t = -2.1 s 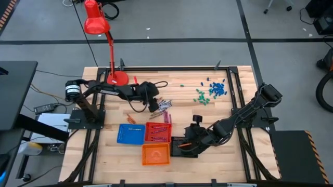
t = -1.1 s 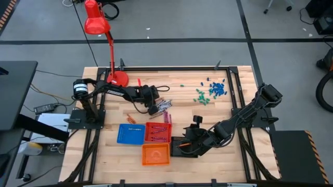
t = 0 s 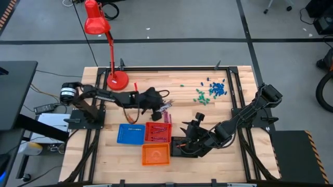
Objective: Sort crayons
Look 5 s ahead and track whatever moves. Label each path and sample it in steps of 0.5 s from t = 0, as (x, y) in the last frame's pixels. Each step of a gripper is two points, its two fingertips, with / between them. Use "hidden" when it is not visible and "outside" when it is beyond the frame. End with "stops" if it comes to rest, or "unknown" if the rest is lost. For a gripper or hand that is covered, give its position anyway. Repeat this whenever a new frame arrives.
orange crayon: (166, 103) (175, 113) (176, 119) (176, 122) (176, 122) (178, 128) (180, 143) (181, 149) (181, 151) stops
robot's left gripper: (165, 104)/(165, 104) (174, 113)/(174, 114) (176, 118)/(176, 119) (176, 121)/(176, 122) (176, 122)/(176, 123) (173, 121)/(173, 128) (167, 123)/(167, 128) (164, 123)/(164, 129) (163, 123)/(163, 129) (161, 107)/(162, 113) (154, 101)/(155, 106)
robot's right gripper: (181, 127)/(182, 123) (183, 121)/(186, 115) (178, 124)/(180, 117) (176, 123)/(178, 119) (175, 123)/(175, 122) (175, 127)/(175, 126) (181, 144)/(181, 143) (190, 149)/(190, 148) (189, 150)/(189, 146) (185, 135)/(186, 131) (181, 122)/(181, 118)

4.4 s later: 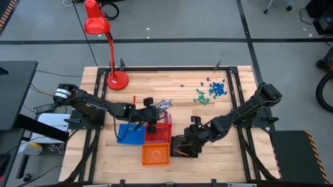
orange crayon: hidden hidden hidden hidden hidden hidden hidden hidden hidden (148, 105) (155, 103)
robot's left gripper: (161, 111)/(162, 116) (156, 101)/(157, 106) (143, 111)/(144, 116) (129, 112)/(129, 117) (131, 114)/(131, 119) (132, 113)/(131, 118) (134, 109)/(134, 114) (134, 111)/(134, 113) (135, 111)/(135, 111) (143, 106)/(143, 107) (158, 98)/(158, 99)
robot's right gripper: (186, 138)/(186, 133) (182, 125)/(182, 121) (178, 111)/(178, 107) (173, 100)/(174, 96) (173, 101)/(174, 97) (173, 101)/(174, 98) (173, 102)/(174, 98) (173, 102)/(174, 98) (173, 102)/(174, 98) (172, 102)/(173, 98) (168, 102)/(169, 95)

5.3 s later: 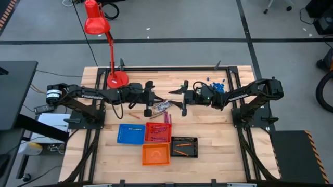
orange crayon: (161, 102) (165, 101) (166, 100) (168, 102) (172, 118) (180, 137) (184, 144) (183, 149) stops
robot's left gripper: (163, 100)/(163, 101) (170, 100)/(170, 100) (172, 99)/(172, 100) (169, 100)/(170, 105) (163, 103)/(164, 107) (160, 103)/(160, 107) (157, 103)/(157, 107) (154, 105)/(153, 109) (142, 109)/(142, 113) (136, 112)/(136, 116) (133, 114)/(133, 118)
robot's right gripper: (168, 101)/(168, 93) (168, 103)/(168, 94) (168, 99)/(168, 96) (168, 100)/(168, 99) (170, 120)/(170, 119) (178, 138)/(177, 136) (184, 145)/(184, 143) (185, 144)/(185, 141) (179, 126)/(179, 122) (177, 121)/(176, 117) (176, 120)/(175, 116)

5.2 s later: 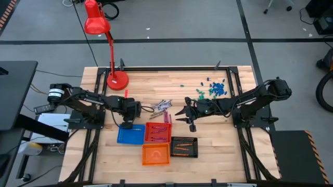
orange crayon: (134, 116) hidden hidden (163, 111) (166, 111) (170, 115) (176, 127) (182, 138) (187, 141) (191, 143) (194, 144)
blue basket: (131, 134) (131, 134) (131, 134) (131, 134) (131, 134) (131, 134) (131, 134) (131, 134) (131, 134) (131, 136) (128, 141)
grey crayon: (135, 129) (135, 129) (135, 129) (135, 129) (135, 129) (135, 129) (135, 129) (135, 129) (135, 129) (134, 131) (131, 139)
robot's left gripper: (133, 116)/(133, 117) (137, 114)/(137, 115) (158, 109)/(158, 109) (165, 111)/(165, 112) (169, 109)/(168, 110) (170, 109)/(170, 111) (165, 111)/(164, 116) (154, 114)/(154, 118) (144, 115)/(144, 119) (139, 123)/(138, 127) (135, 128)/(134, 132)
robot's right gripper: (176, 120)/(175, 116) (176, 120)/(175, 116) (171, 116)/(171, 111) (168, 114)/(168, 106) (167, 114)/(167, 107) (167, 109)/(167, 108) (168, 113)/(168, 112) (179, 139)/(178, 138) (185, 144)/(184, 142) (187, 145)/(186, 142) (186, 139)/(184, 136)

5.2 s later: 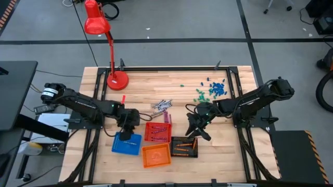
orange crayon: hidden hidden hidden hidden hidden hidden (155, 115) (160, 113) (163, 110) (167, 109) (170, 110)
robot's left gripper: (134, 129)/(134, 133) (134, 125)/(133, 129) (130, 125)/(129, 129) (129, 124)/(128, 128) (128, 125)/(128, 125) (137, 122)/(137, 122) (152, 115)/(152, 116) (161, 113)/(161, 114) (163, 111)/(163, 112) (172, 108)/(173, 110) (173, 110)/(173, 112)
robot's right gripper: (188, 139)/(186, 136) (197, 139)/(196, 136) (192, 140)/(191, 136) (192, 143)/(192, 140) (192, 148)/(192, 145) (185, 139)/(185, 135) (176, 127)/(176, 122) (169, 121)/(170, 112) (166, 114)/(167, 106) (166, 114)/(166, 106) (166, 109)/(166, 107)

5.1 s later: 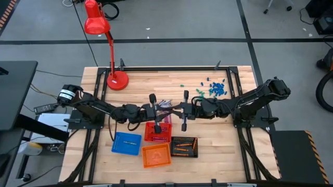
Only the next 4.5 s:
orange crayon: (181, 154) (181, 154) (181, 154) (181, 154) (182, 154) (185, 153) stops
orange crayon: (171, 110) (175, 122) (178, 137) (180, 146) hidden hidden hidden hidden hidden (185, 146)
robot's left gripper: (173, 110)/(174, 112) (171, 116)/(172, 123) (164, 112)/(165, 118) stops
robot's right gripper: (166, 109)/(166, 108) (169, 118)/(169, 117) (179, 140)/(179, 139) (180, 153)/(180, 152) (183, 150)/(183, 149) (184, 148)/(184, 147) (183, 152)/(182, 151) (185, 148)/(185, 147) (182, 149)/(182, 148) (187, 153)/(186, 149)

